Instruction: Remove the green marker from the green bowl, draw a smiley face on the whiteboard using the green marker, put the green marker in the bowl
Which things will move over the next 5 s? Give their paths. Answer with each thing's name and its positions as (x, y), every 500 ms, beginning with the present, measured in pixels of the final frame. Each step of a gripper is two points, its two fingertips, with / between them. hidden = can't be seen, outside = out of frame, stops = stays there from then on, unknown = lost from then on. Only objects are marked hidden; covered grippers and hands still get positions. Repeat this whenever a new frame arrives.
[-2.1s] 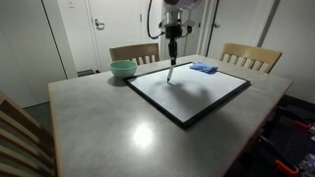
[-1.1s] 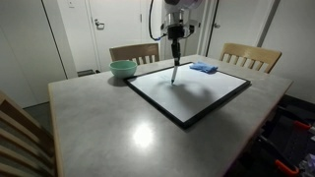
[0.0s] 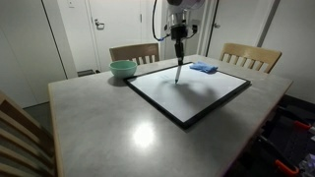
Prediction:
green marker: (178, 72) (179, 72) (181, 71) (182, 71) (182, 70) (182, 69) (182, 69) (182, 69) (180, 68) (179, 68) (177, 65)

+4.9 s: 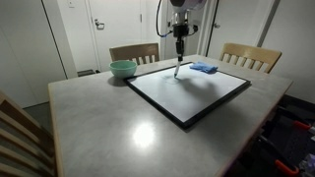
green marker: (178, 67) (175, 59) (170, 52) (161, 48) (151, 48) (141, 47) (136, 53) (131, 58) (130, 60) (131, 64) (131, 66)
gripper: (181, 61)/(180, 61) (181, 55)/(181, 55) (173, 46)/(173, 46) (164, 42)/(165, 42) (155, 43)/(155, 43) (144, 41)/(145, 42) (139, 48)/(140, 49) (135, 54)/(136, 55) (134, 55)/(135, 56) (137, 58)/(137, 59) (137, 60)/(137, 62)

